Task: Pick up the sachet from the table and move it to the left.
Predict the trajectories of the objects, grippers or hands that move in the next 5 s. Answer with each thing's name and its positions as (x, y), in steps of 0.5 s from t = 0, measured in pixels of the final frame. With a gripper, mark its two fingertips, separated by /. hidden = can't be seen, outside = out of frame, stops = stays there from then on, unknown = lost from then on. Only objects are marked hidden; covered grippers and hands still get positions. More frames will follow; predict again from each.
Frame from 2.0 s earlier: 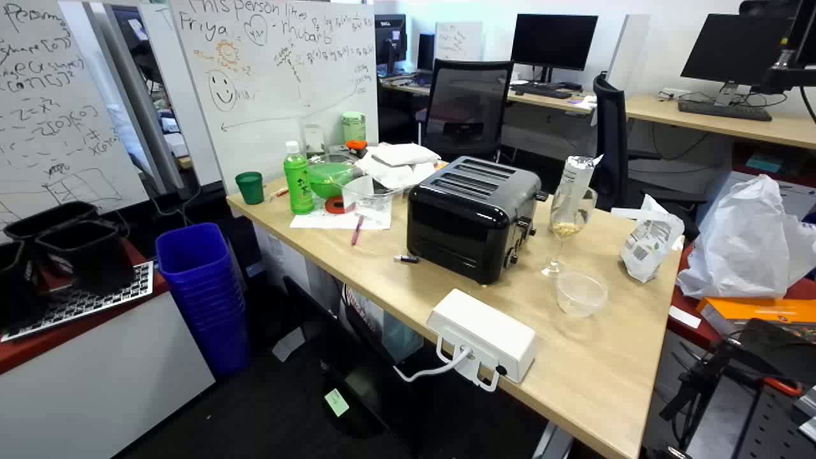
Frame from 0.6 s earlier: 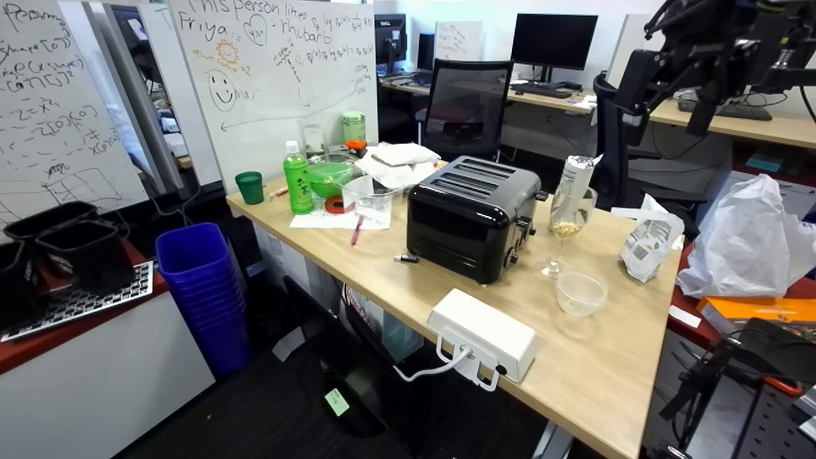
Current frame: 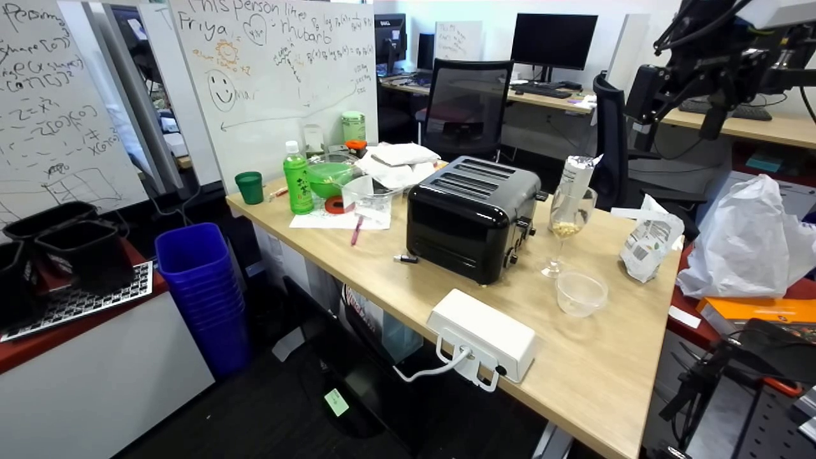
gripper: (701, 136)/(643, 148) (702, 137)/(643, 148) (713, 163)/(650, 172) (697, 198)/(639, 199) (687, 196)/(633, 195) (686, 195)/(632, 195) (683, 198)/(632, 197) (676, 204)/(629, 202) (672, 209)/(627, 207) (671, 214)/(627, 213) (664, 219)/(635, 218)

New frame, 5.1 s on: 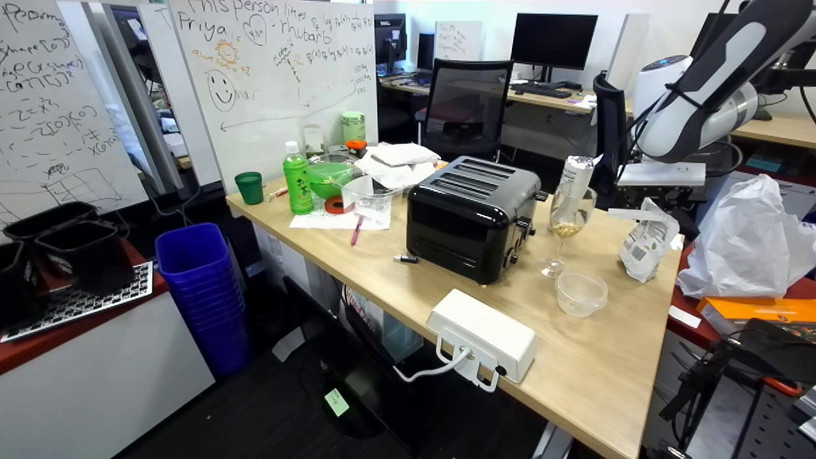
white printed sachet: (648, 242) (641, 245) (634, 241) (655, 233) (677, 225) (698, 228) (702, 229) (707, 225) (707, 216) (697, 208) (687, 209)
gripper: (660, 219)/(638, 218) (644, 219)/(644, 219) (644, 214)/(644, 214) (663, 196)/(663, 196) (669, 191)/(669, 191) (680, 200)/(679, 200) (680, 200)/(679, 200) (676, 198)/(676, 198) (670, 188)/(670, 188) (659, 184)/(659, 184) (655, 184)/(655, 184)

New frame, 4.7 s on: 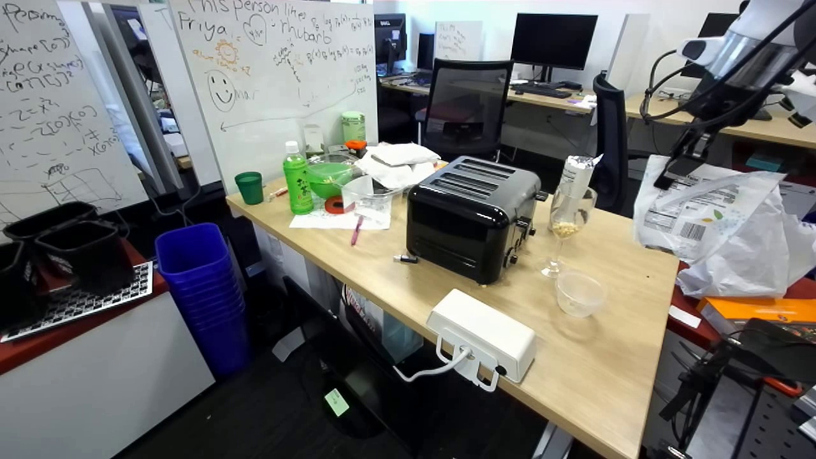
white printed sachet: (697, 208) (682, 209) (658, 223) (655, 227) (646, 235) (637, 258) (629, 306) (622, 334) (616, 338) stops
gripper: (659, 184)/(659, 184) (646, 185)/(646, 185) (623, 203)/(624, 204) (621, 207)/(622, 207) (615, 209)/(615, 210) (604, 243)/(604, 243) (600, 289)/(600, 289) (599, 319)/(599, 319) (592, 326)/(592, 326) (571, 282)/(589, 298) (572, 247)/(616, 277)

